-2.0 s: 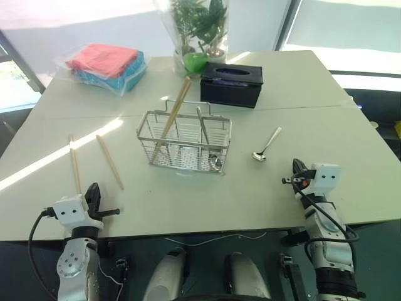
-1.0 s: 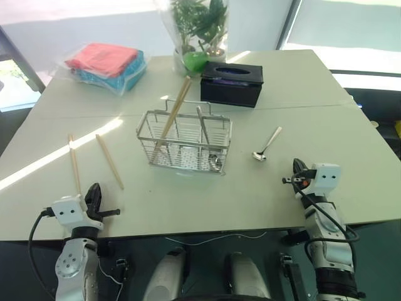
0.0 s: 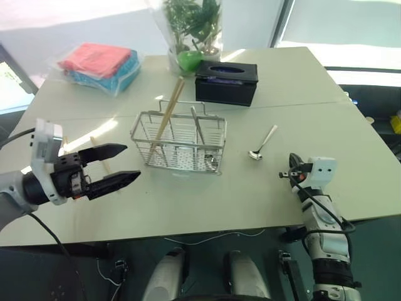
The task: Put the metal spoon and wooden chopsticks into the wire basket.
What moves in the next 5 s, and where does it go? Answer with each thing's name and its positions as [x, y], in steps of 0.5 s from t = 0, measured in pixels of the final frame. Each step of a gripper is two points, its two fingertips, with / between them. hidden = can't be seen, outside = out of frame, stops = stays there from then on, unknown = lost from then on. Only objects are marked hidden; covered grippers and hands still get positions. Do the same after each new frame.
metal spoon: [264, 144] [264, 144] [264, 144] [264, 144] [264, 144] hidden hidden [258, 64] [261, 49] [273, 45] [259, 30]
left gripper: [127, 147]/[140, 172] [130, 143]/[144, 168] [136, 149]/[149, 174] [143, 147]/[160, 173] [142, 144]/[160, 169] [140, 146]/[159, 171] [138, 144]/[157, 168] [136, 141]/[152, 165] [136, 137]/[151, 162] [142, 134]/[156, 158] [146, 131]/[159, 155]
right gripper: [290, 154]/[293, 154] [285, 140]/[290, 139] [263, 132]/[289, 129] [252, 137]/[282, 135] [255, 133]/[277, 139] [268, 137]/[275, 138] [280, 128]/[285, 128] [258, 63]/[262, 61] [260, 48]/[263, 46] [272, 37]/[275, 34] [261, 9]/[264, 6]

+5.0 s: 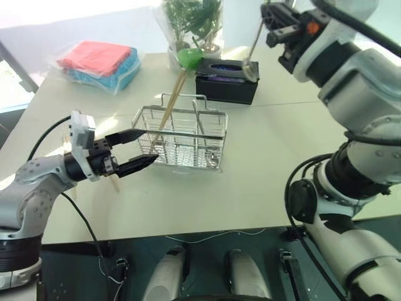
metal spoon: [259, 30] [239, 50] [234, 50] [231, 57] [218, 90] [211, 96] [212, 125] [211, 134] [215, 134] [215, 134] [220, 135]
left gripper: [146, 131]/[159, 155] [146, 139]/[158, 162] [134, 142]/[147, 166] [129, 139]/[143, 163] [129, 135]/[144, 159] [130, 137]/[145, 161] [129, 137]/[145, 161] [88, 120]/[108, 135] [71, 144]/[97, 137] [68, 152]/[99, 143] [78, 157]/[108, 148]
right gripper: [261, 9]/[264, 6] [239, 38]/[242, 35] [236, 34]/[238, 31] [233, 41]/[234, 38] [218, 80]/[220, 77] [211, 86]/[213, 83] [203, 86]/[208, 82] [228, 75]/[240, 68] [238, 125]/[239, 123] [234, 141]/[234, 139] [236, 154]/[236, 152]

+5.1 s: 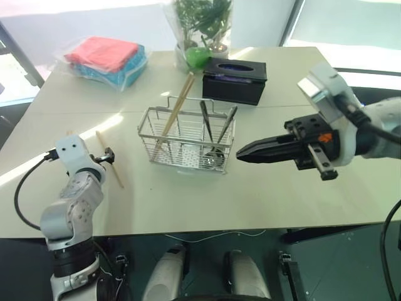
wooden chopstick: [107, 163] [108, 162] [110, 161] [102, 136] [90, 105] [113, 79] [135, 68] [157, 56] [160, 67] [164, 74] [162, 82]
left gripper: [80, 158]/[110, 149] [83, 162]/[118, 150] [84, 161]/[117, 149] [89, 134]/[105, 129] [88, 102]/[92, 101] [111, 74]/[115, 75] [134, 62]/[137, 63] [156, 50]/[160, 51] [159, 71]/[162, 73] [163, 76]/[167, 78] [159, 74]/[169, 78]
right gripper: [236, 157]/[237, 154] [237, 153]/[237, 151] [236, 150]/[237, 147] [236, 147]/[237, 145] [237, 144]/[237, 142] [235, 139]/[236, 136] [232, 132]/[233, 130] [230, 125]/[231, 123] [230, 125]/[230, 123] [231, 119]/[231, 117] [231, 117]/[231, 114]

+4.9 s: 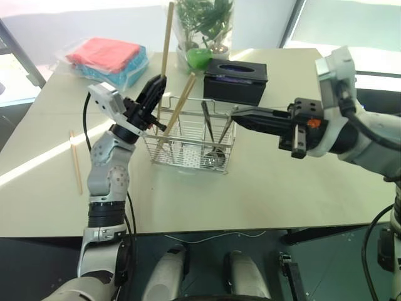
wooden chopstick: [164, 72] [158, 111] [155, 111] [158, 110] [159, 110] [159, 111] [159, 114] [157, 115] [164, 113] stops
wooden chopstick: [73, 166] [73, 166] hidden [73, 166] [73, 166] [73, 166] [73, 166] [68, 167] [80, 55] [113, 41] [136, 50]
left gripper: [162, 75]/[166, 77] [134, 62]/[163, 72] [73, 53]/[102, 50] [42, 141]/[71, 134] [46, 162]/[76, 154] [53, 161]/[83, 154] [55, 164]/[76, 159] [65, 165]/[69, 164] [79, 54]/[83, 55] [107, 24]/[110, 26] [133, 45]/[136, 47]
right gripper: [231, 117]/[231, 114] [231, 118]/[231, 116] [232, 129]/[233, 126] [235, 146]/[236, 144] [234, 149]/[235, 147] [235, 144]/[236, 141] [235, 141]/[236, 139] [236, 140]/[237, 138] [233, 141]/[234, 138] stops

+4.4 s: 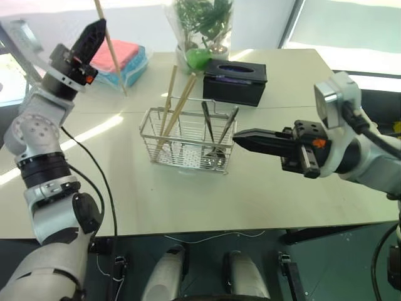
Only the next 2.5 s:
wooden chopstick: [108, 39] [132, 48] [155, 58] [157, 74] [156, 101] [160, 111]
left gripper: [101, 19]/[105, 21] [128, 41]/[131, 43] [154, 62]/[156, 64] [157, 83]/[159, 86] [150, 92]/[158, 98] [130, 68]/[149, 76]

